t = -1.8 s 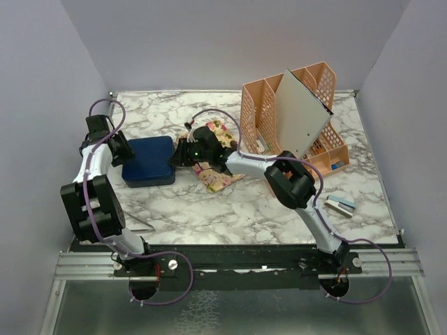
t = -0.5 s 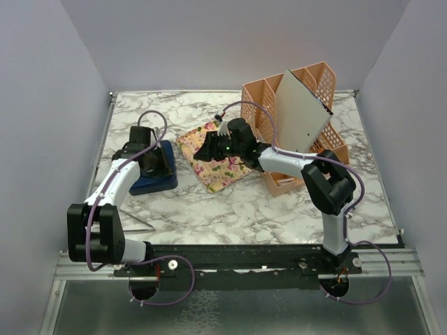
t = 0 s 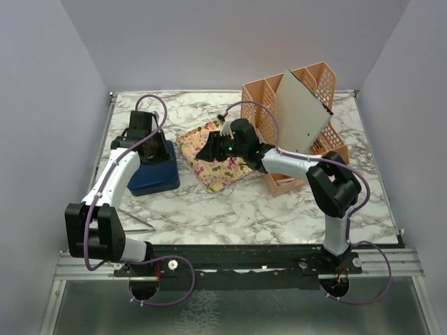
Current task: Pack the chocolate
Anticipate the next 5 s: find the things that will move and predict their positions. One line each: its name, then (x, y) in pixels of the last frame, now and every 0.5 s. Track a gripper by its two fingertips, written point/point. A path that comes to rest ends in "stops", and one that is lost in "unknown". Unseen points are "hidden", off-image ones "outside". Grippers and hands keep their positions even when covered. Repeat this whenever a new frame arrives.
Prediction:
dark blue tin lid: (153, 165) (154, 165) (154, 165) (153, 162) (152, 161) (150, 164) (148, 165) (143, 162) (151, 158) stops
dark blue tin box base: (154, 170) (155, 170) (155, 170) (154, 167) (153, 166) (151, 169) (149, 170) (145, 167) (152, 163) stops
robot's left gripper: (168, 159)/(172, 157) (164, 157)/(172, 154) (124, 171)/(139, 159) (129, 169)/(134, 164) (126, 160)/(131, 157) (131, 163)/(139, 157) (154, 167)/(162, 162) (127, 148)/(142, 138) (118, 164)/(133, 154) (121, 161)/(127, 156) (119, 171)/(132, 157)
robot's right gripper: (197, 157)/(204, 155) (187, 166)/(196, 165) (177, 172)/(181, 171) (175, 173)/(179, 173) (173, 171)/(178, 170) (171, 174)/(178, 173) (174, 176)/(175, 175) (169, 161)/(173, 159) (176, 156)/(187, 152) (170, 155)/(180, 152) (171, 161)/(180, 159)

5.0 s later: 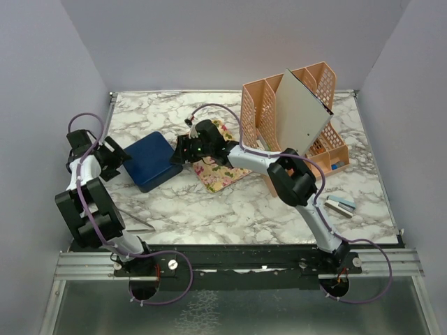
dark blue tin lid: (151, 158) (152, 158) (151, 142) (153, 146) (155, 150) (156, 153) (153, 154) (152, 156) (152, 160) (143, 170) (137, 173)
dark blue tin box base: (152, 163) (153, 163) (152, 149) (153, 153) (155, 156) (157, 158) (155, 159) (154, 161) (153, 166) (144, 174) (138, 177)
robot's left gripper: (119, 171)/(132, 157) (129, 167)/(135, 156) (129, 137)/(129, 137) (128, 140)/(133, 131) (132, 157)/(132, 157) (134, 161)/(140, 155) (131, 164)/(137, 159) (129, 165)/(137, 159) (129, 165)/(138, 159) (139, 159)/(148, 152) (147, 160)/(157, 151)
robot's right gripper: (171, 161)/(180, 159) (169, 156)/(176, 156) (172, 153)/(177, 152) (171, 153)/(176, 153) (171, 153)/(176, 152) (172, 151)/(178, 150) (170, 149)/(174, 151) (168, 146)/(171, 148) (169, 154)/(172, 156) (164, 163)/(166, 166) (162, 166)/(164, 169)

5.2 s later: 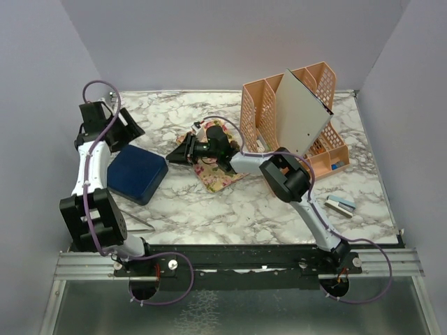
dark blue tin lid: (136, 172) (135, 172) (135, 172) (135, 172) (135, 172) (135, 172) (134, 171) (135, 170) (145, 161) (141, 158) (139, 161)
dark blue tin box base: (138, 176) (136, 176) (136, 176) (136, 176) (136, 176) (136, 176) (136, 176) (137, 175) (147, 166) (145, 162) (141, 166)
robot's left gripper: (128, 142)/(143, 132) (110, 158)/(127, 147) (102, 159)/(120, 148) (104, 163)/(122, 152) (106, 162)/(123, 151) (108, 161)/(125, 150) (110, 162)/(126, 150) (111, 161)/(126, 150) (121, 164)/(133, 153) (121, 163)/(133, 152) (132, 159)/(143, 149)
robot's right gripper: (166, 159)/(169, 162) (162, 169)/(167, 174) (149, 170)/(155, 176) (150, 166)/(155, 173) (152, 174)/(159, 181) (153, 177)/(159, 183) (151, 174)/(156, 179) (152, 171)/(156, 175) (164, 153)/(168, 156) (155, 144)/(158, 147) (155, 158)/(159, 160)

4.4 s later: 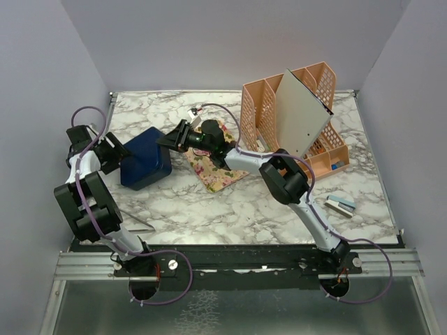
dark blue tin lid: (142, 157) (139, 161) (137, 164) (135, 165) (138, 163) (141, 163) (144, 161) (148, 158) (154, 158) (154, 156) (157, 159)
dark blue tin box base: (146, 161) (142, 165) (137, 169) (135, 170) (139, 169) (142, 168) (146, 166) (150, 164) (155, 163) stops
robot's left gripper: (121, 164)/(132, 153) (131, 158)/(141, 148) (108, 146)/(124, 135) (106, 164)/(125, 152) (115, 163)/(129, 153) (119, 166)/(134, 155) (121, 164)/(136, 151) (125, 162)/(140, 150) (131, 163)/(146, 151) (131, 166)/(147, 153) (133, 167)/(150, 155)
robot's right gripper: (156, 143)/(158, 146) (155, 156)/(160, 157) (158, 157)/(162, 159) (156, 161)/(160, 164) (157, 157)/(161, 160) (160, 151)/(162, 154) (162, 151)/(164, 154) (165, 145)/(166, 149) (168, 147)/(172, 147) (166, 139)/(167, 141) (169, 148)/(172, 149)

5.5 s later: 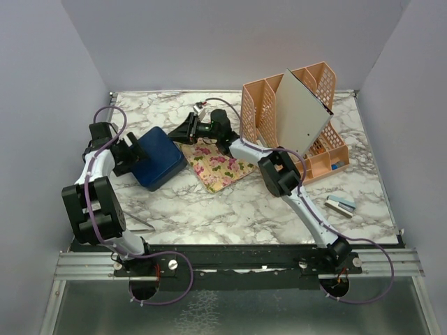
dark blue tin lid: (157, 156) (165, 156) (166, 154) (159, 159) (148, 164) (138, 170) (138, 170) (138, 170) (139, 166) (142, 159) (143, 156)
dark blue tin box base: (159, 161) (166, 161) (168, 159) (159, 163) (149, 169) (140, 174) (140, 174) (140, 174) (141, 171) (143, 164) (144, 161)
robot's left gripper: (134, 168)/(151, 156) (142, 167)/(157, 154) (147, 174)/(160, 159) (134, 171)/(147, 157) (130, 143)/(141, 134) (133, 145)/(149, 133) (116, 167)/(132, 149) (122, 196)/(131, 176) (128, 198)/(132, 186) (127, 182)/(127, 181) (118, 181)/(126, 170)
robot's right gripper: (166, 138)/(167, 142) (170, 142)/(174, 141) (165, 135)/(168, 135) (167, 144)/(170, 145) (155, 183)/(157, 185) (158, 170)/(161, 171) (153, 162)/(159, 160) (156, 164)/(163, 162) (154, 162)/(161, 160) (159, 164)/(165, 162) (160, 164)/(166, 162)

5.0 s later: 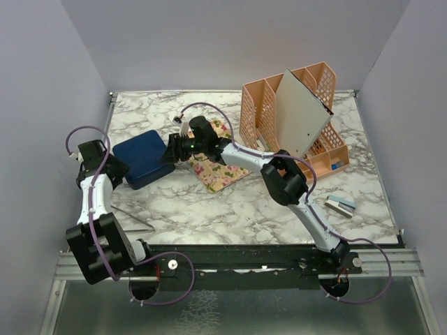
dark blue tin lid: (143, 156) (143, 156) (143, 156) (143, 156) (147, 156) (145, 157) (145, 156) (147, 154) (148, 151) (154, 148) (157, 150)
robot's left gripper: (118, 181)/(126, 170) (111, 170)/(119, 162) (112, 169)/(112, 169) (114, 170)/(114, 170) (121, 170)/(121, 170) (112, 164)/(125, 151) (121, 173)/(135, 160) (121, 169)/(135, 156) (126, 166)/(137, 153) (133, 163)/(139, 152) (131, 161)/(140, 150)
robot's right gripper: (160, 164)/(166, 162) (168, 153)/(173, 153) (184, 143)/(184, 143) (176, 149)/(176, 149) (174, 164)/(174, 164) (170, 160)/(170, 160) (172, 163)/(173, 163) (165, 149)/(173, 153) (165, 156)/(173, 158) (166, 155)/(172, 157) (168, 158)/(175, 160)

